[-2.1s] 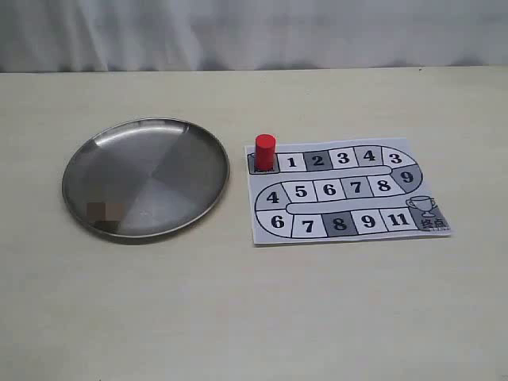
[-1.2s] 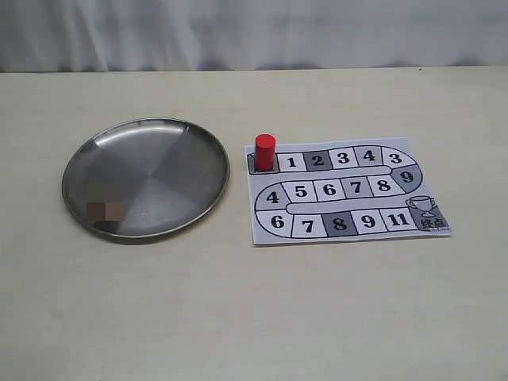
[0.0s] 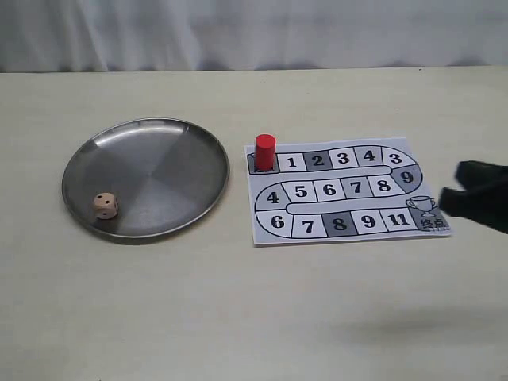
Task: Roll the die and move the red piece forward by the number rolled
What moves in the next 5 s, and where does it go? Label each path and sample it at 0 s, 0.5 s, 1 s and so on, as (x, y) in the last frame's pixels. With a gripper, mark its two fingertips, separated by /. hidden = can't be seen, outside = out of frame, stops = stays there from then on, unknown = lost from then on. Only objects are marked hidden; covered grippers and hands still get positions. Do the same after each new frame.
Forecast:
wooden die: (106, 206) (106, 206) (106, 206) (106, 206) hidden (270, 102) (318, 157) (295, 162) (251, 171) (243, 174) (243, 174)
robot's right gripper: (463, 166)/(467, 166) (250, 149)/(253, 148) (122, 179)/(138, 171) (79, 198)/(120, 170) (104, 160)/(129, 143) (277, 110)/(303, 102) (303, 161)/(327, 154) (301, 161)/(334, 150) (298, 161)/(336, 148) (316, 120)/(319, 119) (266, 151)/(269, 150)

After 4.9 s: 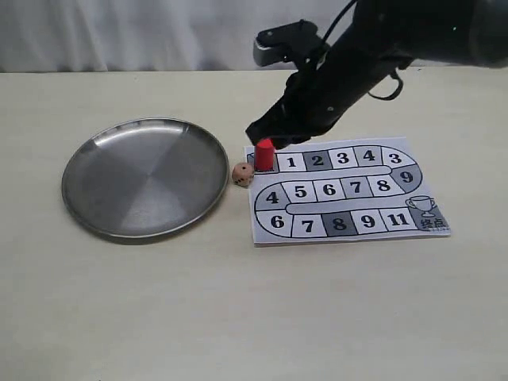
red cylinder game piece: (264, 152) (264, 152) (264, 152) hidden (264, 152) (266, 152) (268, 151) (280, 122) (288, 129) (290, 145) (291, 151)
robot's right gripper: (277, 142)/(279, 141) (260, 199)/(263, 198) (260, 202)/(262, 200) (259, 201)/(262, 200) (249, 129)/(278, 117) (251, 142)/(287, 131) (256, 147)/(276, 141) (264, 93)/(287, 88) (277, 152)/(298, 146) stops

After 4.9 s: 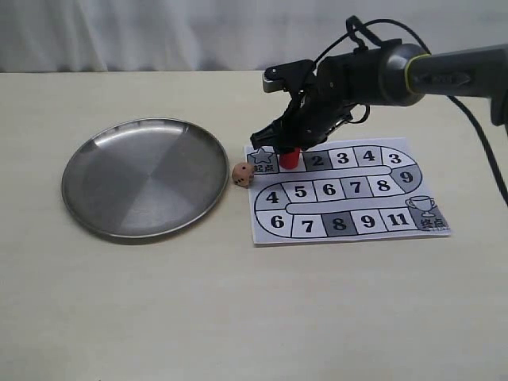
robot's right gripper: (277, 152)/(297, 146) (272, 122)/(301, 115) (346, 10)/(350, 8) (438, 143)/(442, 141) outside outside outside stops

